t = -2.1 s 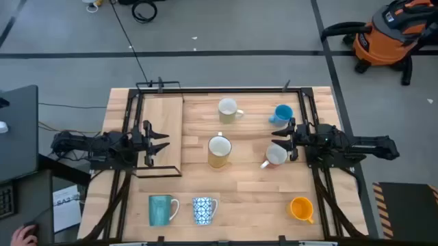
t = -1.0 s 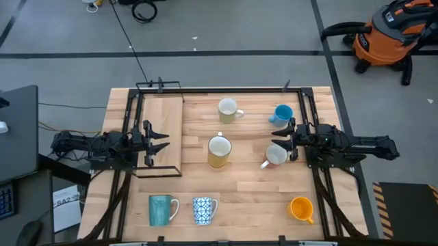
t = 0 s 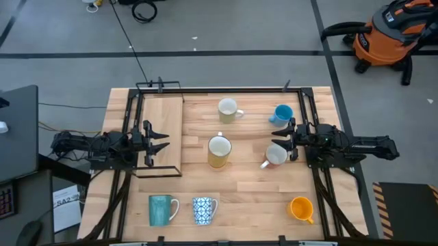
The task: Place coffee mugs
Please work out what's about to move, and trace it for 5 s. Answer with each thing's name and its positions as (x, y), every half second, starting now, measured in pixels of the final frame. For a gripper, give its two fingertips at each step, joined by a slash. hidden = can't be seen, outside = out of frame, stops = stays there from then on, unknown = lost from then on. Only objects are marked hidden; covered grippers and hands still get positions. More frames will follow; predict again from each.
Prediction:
robot's right gripper: (271, 140)/(271, 133) (271, 138)/(272, 132) (271, 138)/(271, 132) (271, 136)/(272, 127) (272, 134)/(273, 125) (274, 134)/(274, 122) (282, 124)/(282, 111) (264, 112)/(272, 98) (246, 110)/(254, 96) (240, 117)/(246, 104) (237, 120)/(241, 110)

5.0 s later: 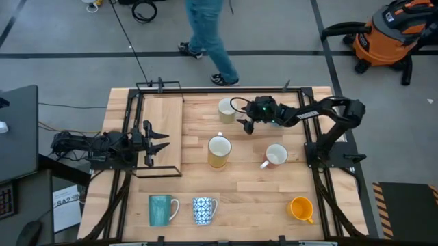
pale green mug: (229, 111) (229, 111) (229, 111) (229, 118) (229, 124) (233, 127) (231, 119) (230, 109) (231, 104) stops
robot's left gripper: (170, 137)/(170, 143) (170, 137)/(170, 143) (170, 137)/(170, 143) (167, 134)/(167, 140) (156, 115)/(157, 120) (167, 103)/(170, 107) (179, 92)/(182, 95) (198, 91)/(201, 93) (210, 96)/(213, 97) (217, 101)/(220, 101) (220, 104)/(223, 104)
robot's right gripper: (237, 120)/(241, 110) (237, 117)/(240, 112) (238, 115)/(239, 113) (236, 118)/(237, 116) (233, 115)/(234, 113) (233, 113)/(234, 112) (232, 104)/(233, 103) (237, 92)/(238, 92) stops

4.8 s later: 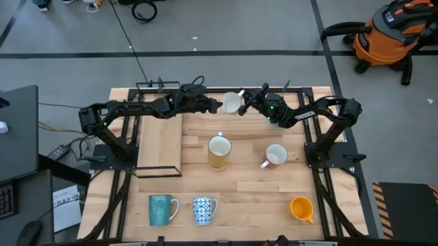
pale green mug: (231, 103) (229, 108) (229, 109) (228, 110) (228, 112) (228, 113) (210, 109) (191, 106) (179, 104) (170, 103) (161, 102)
robot's left gripper: (220, 103)/(223, 104) (220, 105)/(223, 105) (219, 106)/(221, 106) (219, 106)/(219, 106) (219, 106)/(219, 106) (217, 105)/(218, 105) (214, 101)/(214, 101) (188, 97)/(188, 97) (156, 98)/(156, 99) (151, 98)/(151, 98) (151, 95)/(151, 95)
robot's right gripper: (239, 89)/(240, 88) (236, 94)/(236, 93) (234, 96)/(235, 95) (233, 97)/(234, 95) (231, 100)/(234, 95) (235, 107)/(239, 100) (246, 100)/(249, 94) stops

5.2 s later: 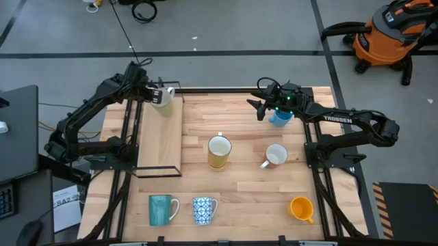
pale green mug: (163, 101) (166, 99) (166, 102) (166, 102) (166, 102) (166, 102) (166, 102) (166, 102) (160, 101) (153, 99) (148, 99)
robot's left gripper: (154, 96)/(154, 97) (155, 96)/(156, 96) (156, 97)/(157, 98) (153, 91)/(158, 92) (167, 89)/(171, 91) (173, 95)/(177, 97) (171, 98)/(176, 101) (171, 100)/(172, 101) (163, 103)/(163, 103) (154, 97)/(155, 97) (154, 96)/(156, 96)

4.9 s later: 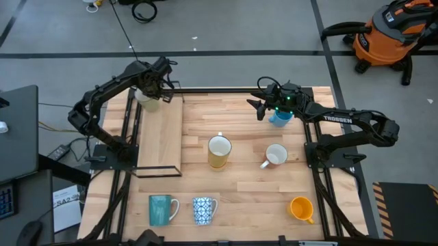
robot's left gripper: (155, 96)/(156, 96) (154, 96)/(156, 96) (152, 95)/(158, 97) (154, 95)/(160, 97) (179, 99)/(183, 102) (205, 105)/(209, 109) (209, 120)/(213, 125) (208, 129)/(213, 132) (209, 140)/(214, 143) (209, 144)/(214, 147) (210, 146)/(216, 150)

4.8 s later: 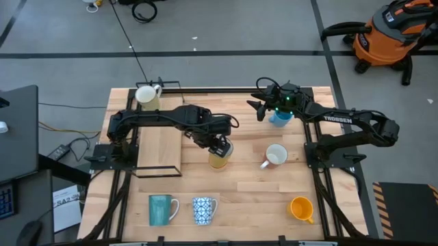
yellow mug with white interior: (220, 152) (221, 152) (222, 152) (223, 152) (220, 141) (207, 112) (186, 96) (174, 105) (170, 103) stops
robot's left gripper: (210, 147)/(215, 150) (211, 145)/(216, 148) (213, 146)/(214, 147) (213, 146)/(214, 147) (213, 134)/(213, 134) (198, 101)/(198, 101) (180, 85)/(181, 86) (166, 99)/(166, 99) (162, 97)/(163, 97) stops

